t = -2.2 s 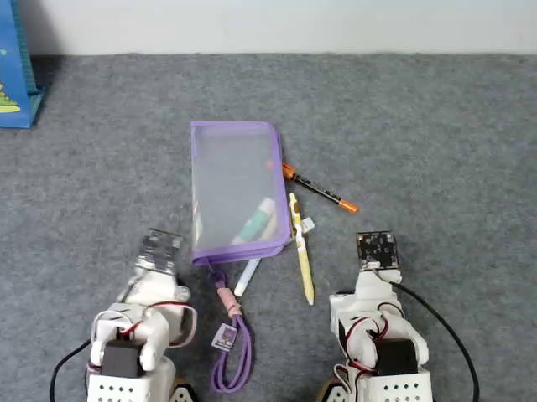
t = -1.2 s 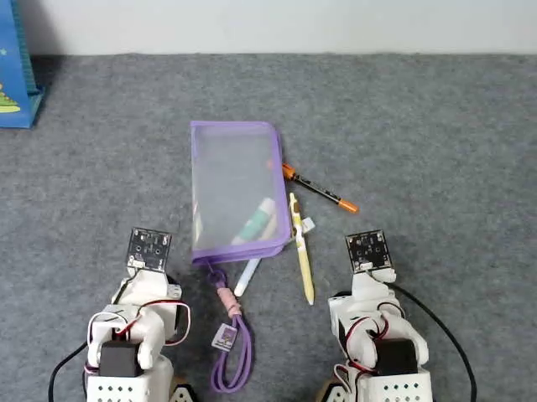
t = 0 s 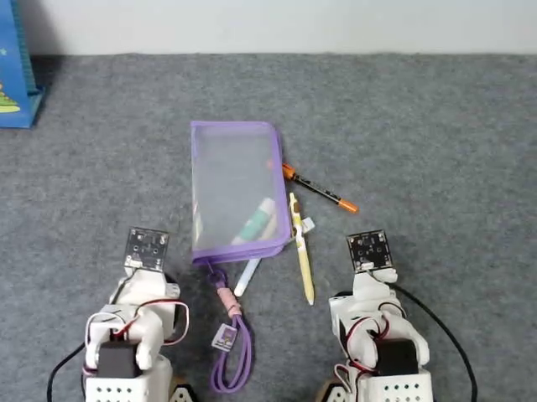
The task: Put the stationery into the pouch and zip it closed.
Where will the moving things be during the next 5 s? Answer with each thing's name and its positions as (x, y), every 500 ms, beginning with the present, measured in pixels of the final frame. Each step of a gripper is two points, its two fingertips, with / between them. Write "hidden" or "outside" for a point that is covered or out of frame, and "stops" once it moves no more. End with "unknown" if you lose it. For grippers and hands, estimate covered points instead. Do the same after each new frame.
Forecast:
purple mesh zipper pouch: (238, 191) (238, 191) (238, 191) (238, 191) (238, 191) (238, 191) (242, 189) (248, 187) stops
left gripper: (156, 282)/(164, 283) (120, 283)/(129, 281) (106, 283)/(114, 280) (106, 283)/(114, 280) (107, 282)/(115, 280) (107, 282)/(116, 280) (110, 275)/(129, 272) (112, 266)/(146, 263) (135, 259)/(174, 259) (157, 251)/(201, 256) (171, 246)/(218, 254)
right gripper: (351, 292)/(360, 291) (340, 293)/(350, 288) (311, 292)/(325, 281) (269, 289)/(290, 272) (230, 305)/(256, 284) (223, 306)/(239, 293) (226, 291)/(239, 280) (230, 273)/(243, 262) (232, 273)/(244, 262) stops

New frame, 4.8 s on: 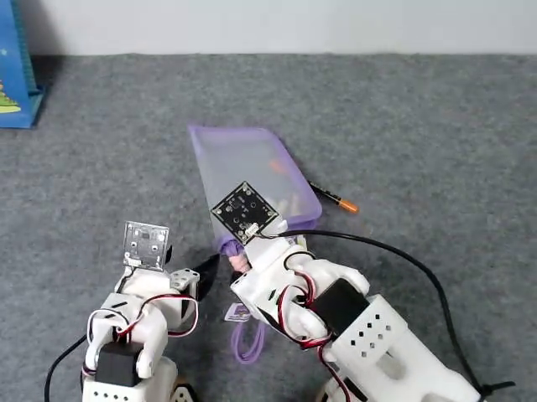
purple mesh zipper pouch: (252, 185) (250, 188) (248, 190) (246, 193) (244, 196) (238, 197) (236, 199) (240, 199) (255, 196) (262, 194) (265, 199)
left gripper: (170, 246)/(218, 254) (172, 246)/(219, 255) (173, 245)/(220, 256) (175, 245)/(216, 255) (175, 245)/(194, 250) (173, 244)/(182, 246) (170, 242)/(178, 244) (177, 244)/(184, 246) (180, 242)/(212, 250) (188, 237)/(222, 246) (193, 243)/(227, 252)
right gripper: (235, 273)/(248, 261) (233, 278)/(246, 266) (232, 283)/(245, 270) (231, 287)/(244, 274) (231, 287)/(244, 274) (254, 271)/(267, 259) (286, 260)/(299, 250) (297, 260)/(311, 250) stops

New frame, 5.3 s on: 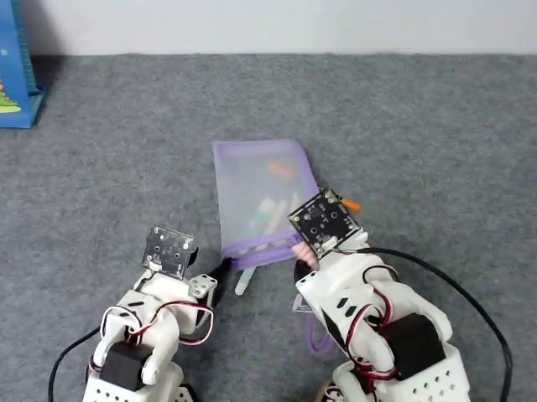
purple mesh zipper pouch: (267, 203) (260, 204) (253, 204) (247, 205) (231, 212) (216, 218) (210, 214) (208, 213) (202, 214) (195, 214) (191, 212)
yellow pen: (301, 248) (301, 248) (301, 248) (301, 248) (301, 248) (301, 248) (301, 248) (301, 248) (310, 246) (325, 243) (314, 222)
left gripper: (196, 248)/(230, 258) (194, 249)/(220, 256) (192, 250)/(210, 255) (190, 251)/(200, 253) (172, 247)/(181, 247) (155, 240)/(163, 241) (150, 230)/(159, 233) (148, 228)/(156, 231) (142, 227)/(150, 230) (135, 224)/(143, 226) (132, 219)/(141, 221)
right gripper: (299, 261)/(312, 250) (297, 262)/(310, 251) (295, 262)/(308, 252) (293, 262)/(306, 252) (314, 251)/(341, 240) (329, 237)/(367, 225) (310, 228)/(344, 217) (294, 229)/(321, 219) (299, 225)/(320, 218) (313, 218)/(329, 213) (303, 194)/(319, 190)

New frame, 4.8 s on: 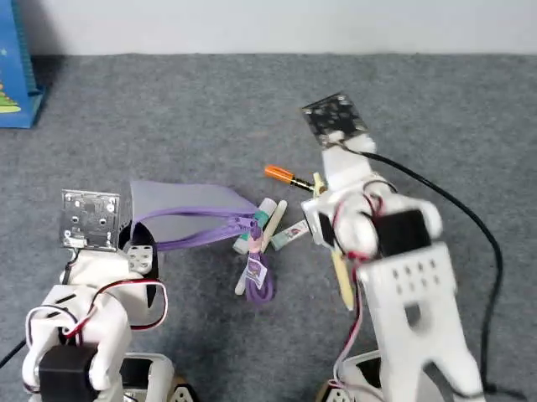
purple mesh zipper pouch: (191, 214) (191, 209) (191, 203) (191, 199) stops
yellow pen: (334, 241) (284, 194) (240, 154) (224, 148) (231, 173) (227, 202) (226, 200) (225, 199) (209, 203) (193, 200) (190, 199)
left gripper: (131, 222)/(139, 224) (134, 215)/(143, 217) (137, 209)/(147, 210) stops
right gripper: (321, 214)/(335, 210) (275, 164)/(296, 160) (234, 122)/(261, 118) (217, 119)/(243, 114) (218, 133)/(250, 120) (249, 145)/(282, 134) (288, 166)/(319, 159) (327, 188)/(356, 184) (292, 181)/(322, 178) (301, 169)/(329, 164) (320, 185)/(348, 178)

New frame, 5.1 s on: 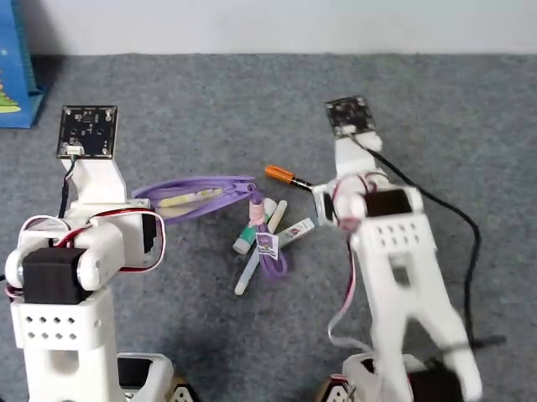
orange and black marker: (312, 188) (312, 188) (317, 189) (341, 198) (366, 207) (319, 195) (273, 182) (232, 131) (209, 162) (185, 200) (185, 198)
right gripper: (324, 190)/(352, 183) (318, 195)/(341, 184) (318, 201)/(336, 188) (340, 208)/(356, 198) (362, 216)/(375, 209) (317, 211)/(332, 203) (271, 206)/(289, 198) (221, 143)/(237, 140) (201, 164)/(226, 149) (182, 195)/(217, 165) (232, 199)/(271, 168)

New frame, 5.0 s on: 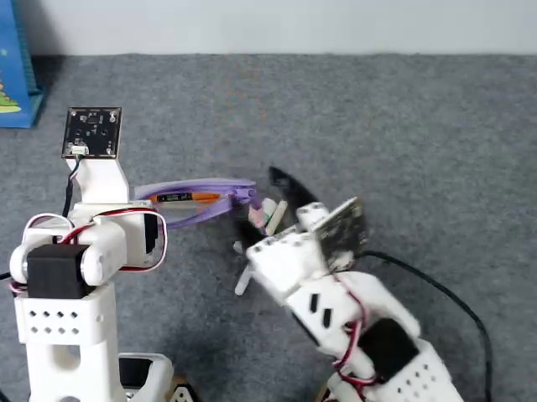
mint and white eraser: (293, 234) (293, 234) (293, 234) (296, 236) (303, 240) (297, 233) (262, 201) (223, 177) (198, 185) (184, 192) (177, 197)
right gripper: (232, 199)/(271, 168) (292, 216)/(332, 212) (290, 229)/(325, 232) (293, 226)/(319, 233) (301, 225)/(320, 230) (296, 210)/(313, 211) (260, 173)/(279, 167) (219, 153)/(237, 143) (192, 167)/(209, 155) (206, 184)/(226, 173) (247, 204)/(275, 196)

